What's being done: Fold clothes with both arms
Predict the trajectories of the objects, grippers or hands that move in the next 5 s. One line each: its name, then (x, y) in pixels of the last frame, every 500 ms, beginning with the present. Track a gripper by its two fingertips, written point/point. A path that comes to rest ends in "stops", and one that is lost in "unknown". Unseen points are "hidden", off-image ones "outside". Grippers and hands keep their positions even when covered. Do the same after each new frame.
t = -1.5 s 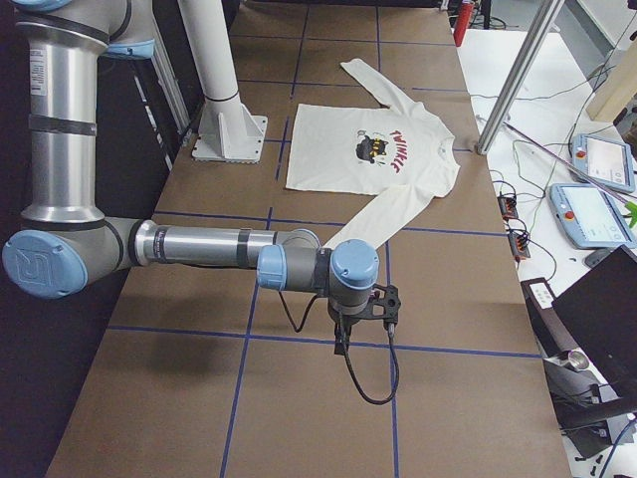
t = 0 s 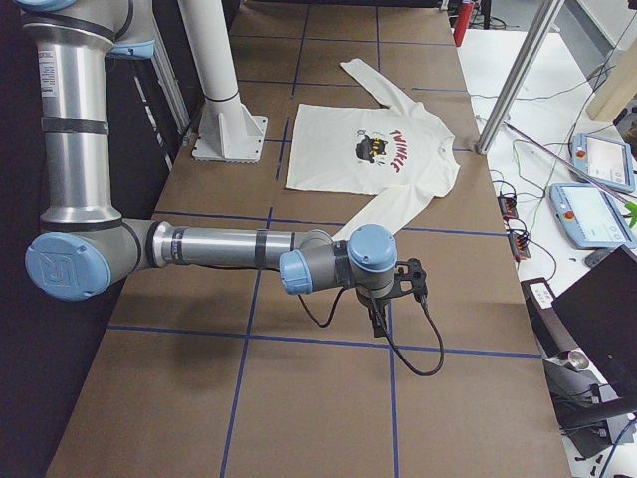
cream long-sleeve printed shirt: (375, 159) (375, 159) (375, 159) (375, 159) (375, 159) (375, 159) (375, 159) (375, 159) (375, 155) (373, 150) (372, 145)
robot's right gripper: (373, 293)/(379, 328) (377, 269)/(383, 301) (363, 253)/(363, 281) (346, 260)/(345, 280) (337, 267)/(336, 284) (334, 272)/(333, 286) (334, 277)/(334, 279) (338, 266)/(338, 266) (362, 214)/(362, 214) (393, 120)/(393, 120) (411, 80)/(411, 80)

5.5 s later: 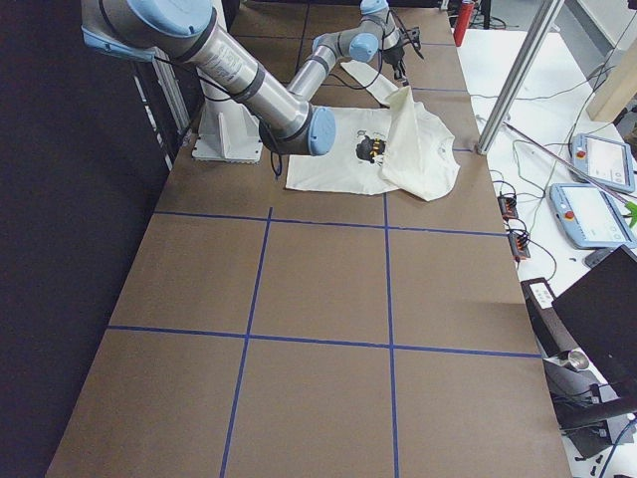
robot's left gripper: outside outside outside outside (389, 7)/(377, 14) (371, 32)/(359, 39) (357, 50)/(344, 57) (351, 58)/(338, 65) (350, 60)/(340, 66) (349, 62)/(339, 68) (345, 65)/(343, 67)
robot's right gripper: (407, 85)/(407, 85) (401, 84)/(401, 85) (406, 69)/(403, 83) (424, 78)/(419, 95) (435, 124)/(435, 143) (432, 177)/(438, 199) (420, 201)/(426, 225) (414, 202)/(421, 227) (411, 202)/(418, 227) stops

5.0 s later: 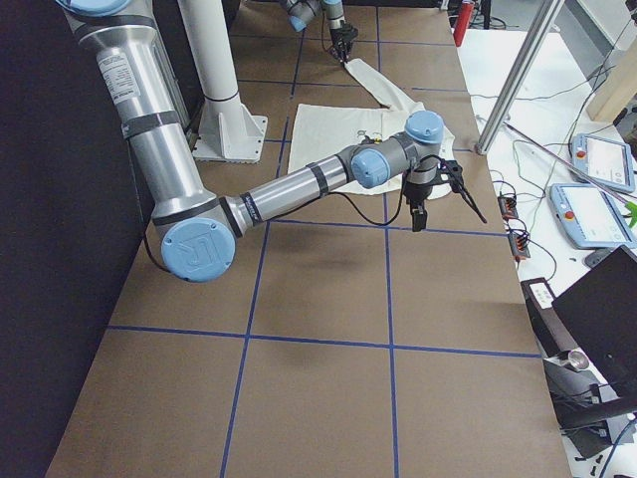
robot's left gripper: (345, 65)/(343, 67) (354, 61)/(354, 61) (385, 53)/(385, 54) (407, 54)/(407, 55) (411, 87)/(411, 88) (393, 123)/(393, 123) (393, 136)/(393, 136) (385, 142)/(386, 148) (400, 108)/(394, 120) (421, 63)/(408, 74) (427, 36)/(412, 46)
robot's right gripper: (409, 205)/(415, 230) (406, 207)/(412, 232) (403, 209)/(409, 235) (402, 211)/(407, 237) (402, 212)/(407, 237) (402, 212)/(407, 238) (403, 212)/(408, 237) (404, 209)/(409, 235) (404, 192)/(410, 216) (400, 158)/(404, 179) (398, 139)/(399, 154)

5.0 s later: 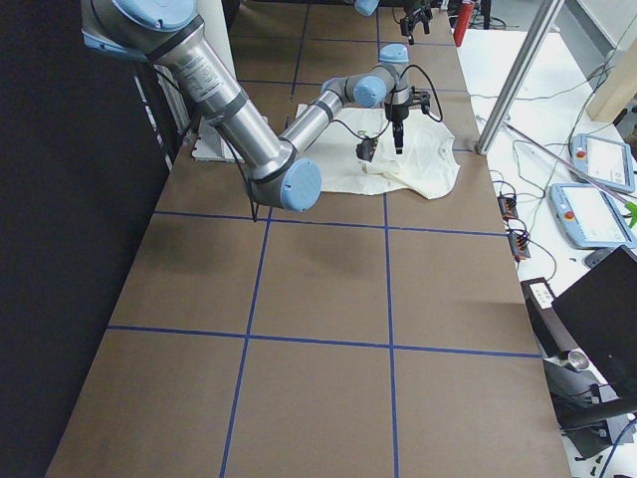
robot's right gripper: (398, 139)/(400, 154) (392, 144)/(394, 154) (385, 153)/(386, 160) (384, 157)/(385, 161) (373, 155)/(376, 158) (370, 160)/(375, 162) (368, 164)/(373, 166) (365, 163)/(371, 165) (366, 165)/(369, 166) (370, 167)/(370, 167) (372, 178)/(372, 178)

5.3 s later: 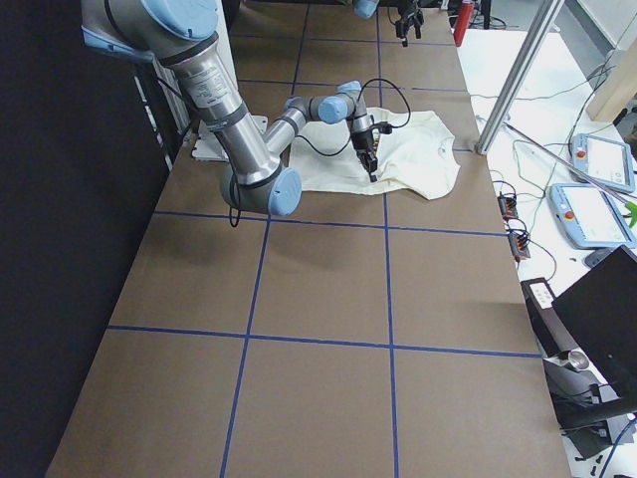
robot's left gripper: (418, 41)/(406, 49) (418, 41)/(406, 48) (411, 44)/(400, 51) (379, 61)/(370, 67) (337, 81)/(332, 86) (306, 101)/(305, 105) (303, 103)/(303, 107) stops
robot's right gripper: (374, 182)/(374, 182) (378, 181)/(382, 184) (378, 167)/(384, 180) (354, 157)/(353, 175) (316, 153)/(309, 174) (304, 152)/(295, 173) stops

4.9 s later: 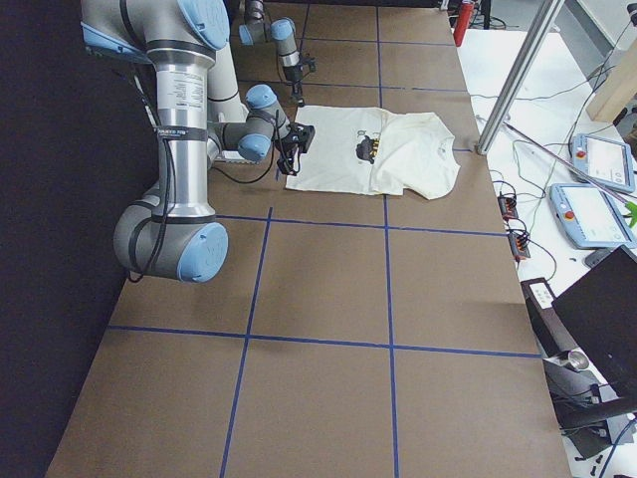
cream long-sleeve printed shirt: (371, 152) (371, 152) (371, 152) (371, 152) (371, 152) (365, 148) (353, 142) (342, 136) (344, 137) (350, 141) (356, 144)
robot's left gripper: (302, 106)/(302, 107) (301, 108)/(301, 108) (301, 108)/(301, 108) (302, 107)/(302, 107) (305, 105)/(305, 106) (306, 105)/(306, 105) (304, 98)/(304, 98) (287, 56)/(287, 56) (300, 51)/(300, 51) (349, 60)/(349, 60) (378, 73)/(378, 73)
robot's right gripper: (304, 154)/(295, 175) (304, 155)/(296, 175) (304, 157)/(295, 177) (299, 173)/(290, 187) (292, 183)/(286, 192) (288, 188)/(288, 188) (287, 179)/(287, 179) (269, 138)/(269, 139) (282, 124)/(282, 124) (328, 133)/(328, 133) (357, 150)/(357, 150)

